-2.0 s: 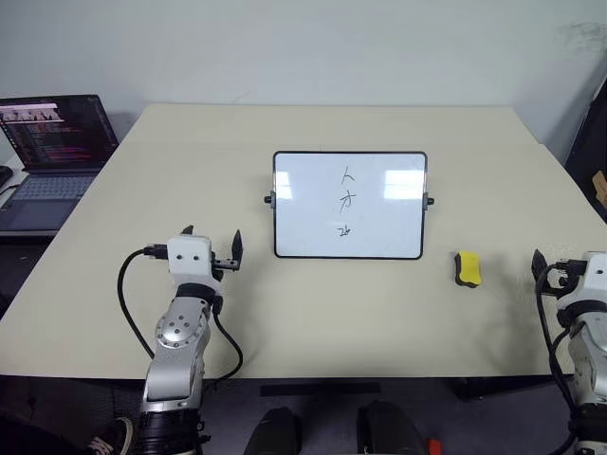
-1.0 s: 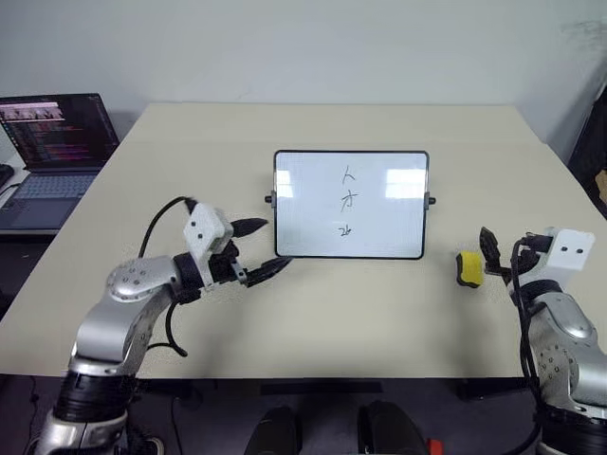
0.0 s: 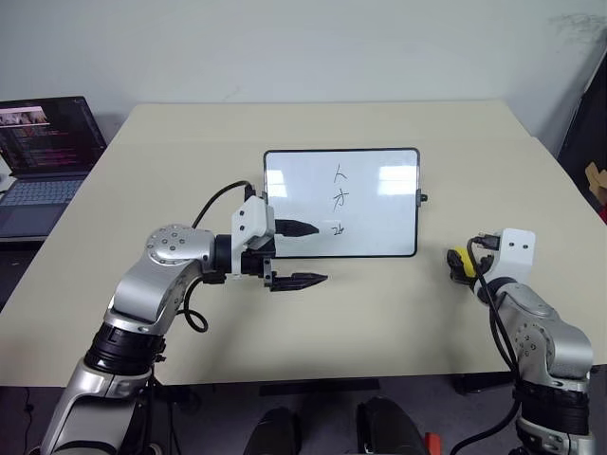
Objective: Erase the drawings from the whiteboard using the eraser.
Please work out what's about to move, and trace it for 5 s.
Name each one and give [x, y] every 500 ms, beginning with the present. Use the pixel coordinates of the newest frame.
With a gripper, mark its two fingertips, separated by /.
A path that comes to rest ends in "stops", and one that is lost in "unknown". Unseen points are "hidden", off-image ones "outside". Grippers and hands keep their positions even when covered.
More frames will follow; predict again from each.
yellow and black eraser: [463, 264] [466, 262] [469, 260] [432, 242] [375, 185] [347, 171] [339, 173] [345, 178] [358, 184] [368, 187] [359, 180]
left gripper: [320, 230]/[328, 277] [317, 232]/[327, 277] [303, 212]/[320, 252] [272, 179]/[304, 206] [274, 166]/[308, 189] [273, 170]/[306, 191] [271, 172]/[305, 193] [271, 173]/[305, 194] stops
right gripper: [449, 249]/[481, 246] [452, 250]/[478, 247] [456, 248]/[478, 246] [413, 235]/[436, 229] [361, 185]/[378, 170] [336, 175]/[352, 158] [330, 177]/[345, 160] [336, 182]/[351, 165] [350, 188]/[363, 171] [360, 191]/[372, 174] [350, 184]/[364, 167]

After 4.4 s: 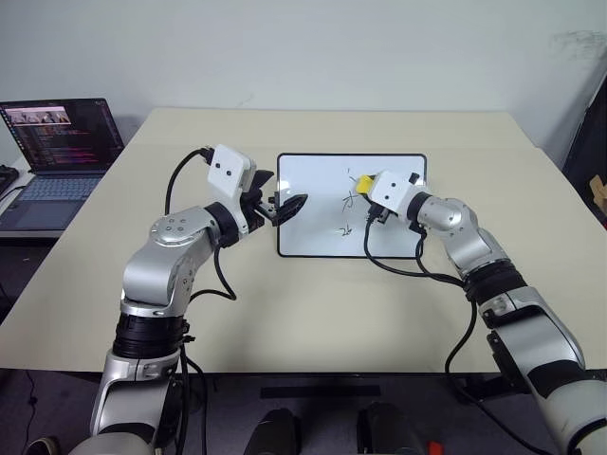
yellow and black eraser: [370, 189] [361, 182] [353, 174] [358, 177] [346, 176] [343, 164] [361, 170] [355, 169] [350, 168] stops
right gripper: [361, 192]/[374, 175] [352, 185]/[365, 168] [343, 178]/[357, 161] [349, 181]/[363, 164] [337, 180]/[351, 163] [333, 168]/[347, 150] [352, 173]/[366, 156] [346, 173]/[360, 156] [340, 173]/[354, 155] stops

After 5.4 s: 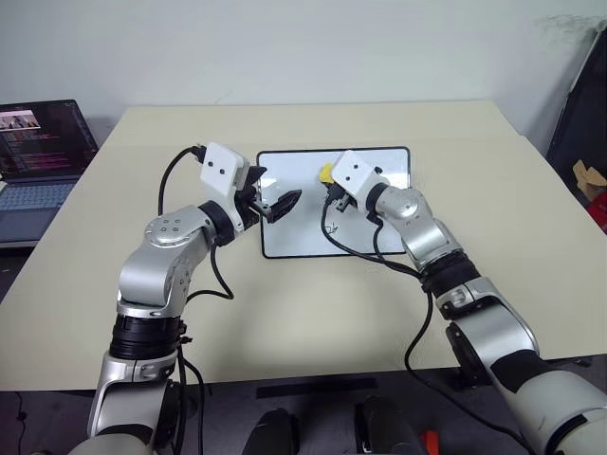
yellow and black eraser: [332, 177] [337, 171] [345, 167] [365, 211] [364, 233] [342, 220] [339, 183] [339, 190] [341, 192] [354, 195] [367, 224]
left gripper: [267, 168]/[302, 190] [268, 169]/[302, 191] [265, 175]/[299, 196] [259, 194]/[291, 214] [260, 202]/[291, 224] [268, 200]/[297, 223] [268, 200]/[297, 225] [264, 202]/[293, 225] [263, 200]/[292, 224] [259, 207]/[288, 230] [252, 218]/[280, 241]
right gripper: [322, 182]/[337, 164] [328, 176]/[343, 158] [330, 170]/[349, 154] [350, 214]/[366, 196] [351, 237]/[362, 218] [332, 223]/[340, 205] [328, 187]/[337, 167] [329, 193]/[337, 174] [331, 196]/[339, 177] [343, 200]/[352, 180] [354, 229]/[365, 209]

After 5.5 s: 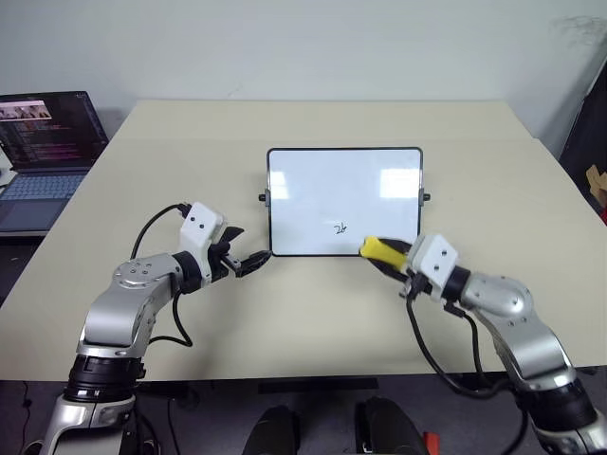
yellow and black eraser: [380, 252] [352, 222] [337, 198] [340, 197] [336, 214] [331, 224] [330, 239] [337, 221] [411, 232] [459, 255] [461, 261]
left gripper: [245, 229]/[272, 252] [262, 225]/[289, 249] [263, 226]/[289, 252] [253, 235]/[278, 260] [256, 236]/[278, 263] [261, 229]/[285, 256] [261, 227]/[284, 254] [254, 223]/[279, 248] [286, 230]/[304, 263] [337, 240]/[345, 282] [382, 246]/[382, 292]
right gripper: [366, 258]/[378, 238] [340, 227]/[347, 206] [327, 202]/[334, 182] [330, 201]/[336, 181] [327, 219]/[332, 200] [321, 230]/[322, 209] [320, 246]/[321, 226] [326, 227]/[331, 206] [396, 230]/[414, 219] [443, 246]/[467, 242] [447, 249]/[470, 246]

